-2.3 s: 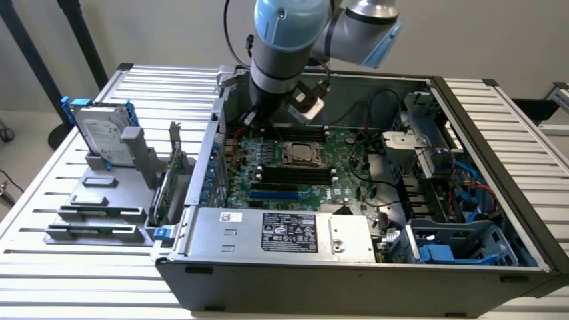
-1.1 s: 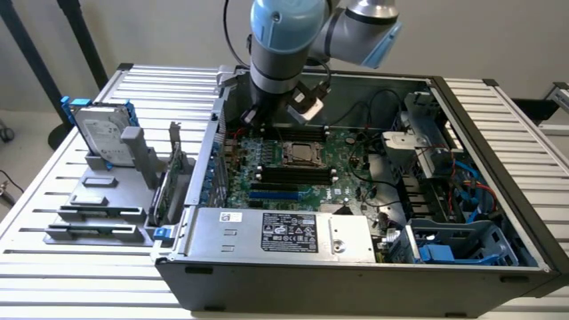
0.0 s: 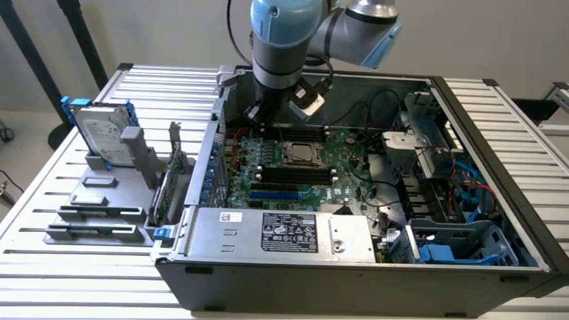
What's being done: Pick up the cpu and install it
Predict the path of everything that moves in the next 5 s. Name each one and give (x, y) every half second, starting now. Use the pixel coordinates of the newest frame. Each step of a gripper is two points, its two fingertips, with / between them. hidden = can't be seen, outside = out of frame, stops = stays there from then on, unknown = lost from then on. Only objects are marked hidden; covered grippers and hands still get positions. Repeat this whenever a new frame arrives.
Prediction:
metal CPU socket lever: (280, 131) (281, 130) (283, 129) (288, 130) (293, 132) stops
gripper: (271, 116)/(271, 116) (274, 118)/(274, 117) (278, 119)/(278, 118) (281, 119)/(282, 119) (285, 120)/(286, 120) (287, 122)/(287, 122) (288, 125)/(288, 125) (288, 128)/(288, 128) (288, 131)/(288, 131) stops

